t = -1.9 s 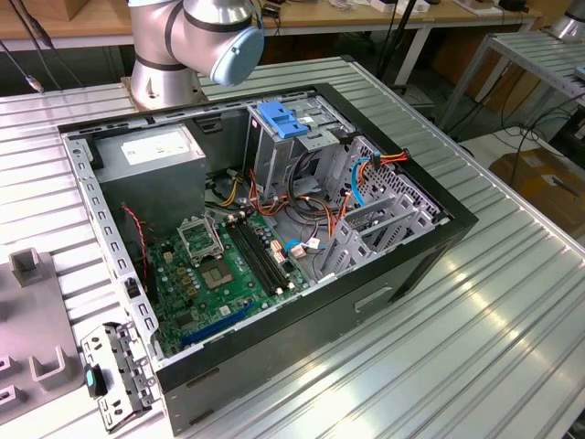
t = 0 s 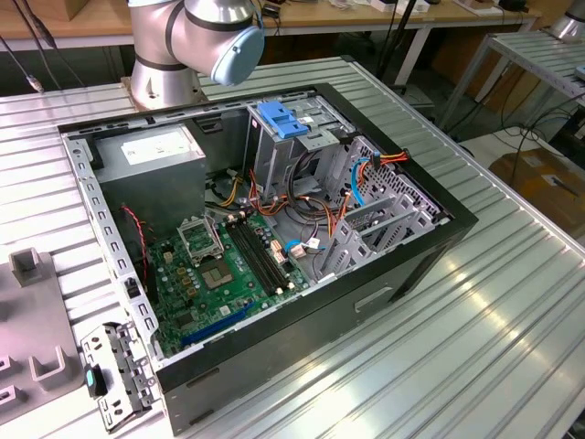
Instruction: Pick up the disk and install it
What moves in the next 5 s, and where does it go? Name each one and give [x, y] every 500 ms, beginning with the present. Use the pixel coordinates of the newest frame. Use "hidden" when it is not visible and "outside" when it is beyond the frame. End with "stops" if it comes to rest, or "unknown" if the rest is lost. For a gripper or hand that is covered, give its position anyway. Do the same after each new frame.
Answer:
hard disk in blue caddy: hidden hidden hidden hidden hidden hidden [2, 150] [3, 146] [5, 141] [7, 136] [9, 132]

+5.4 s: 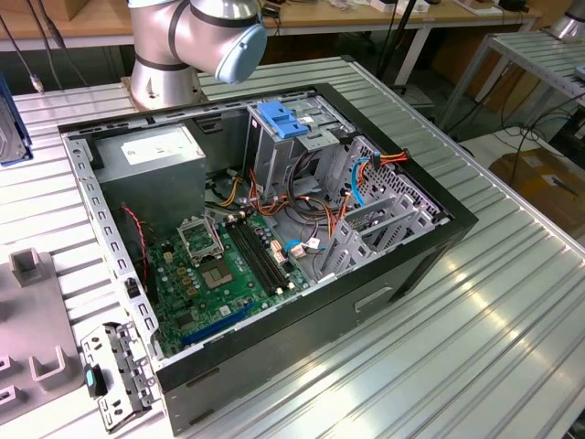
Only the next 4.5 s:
hard disk in blue caddy: [10, 128] [12, 125] [13, 121] [15, 118] [18, 111] [21, 103] [26, 94] [30, 89] [35, 86] [39, 83]

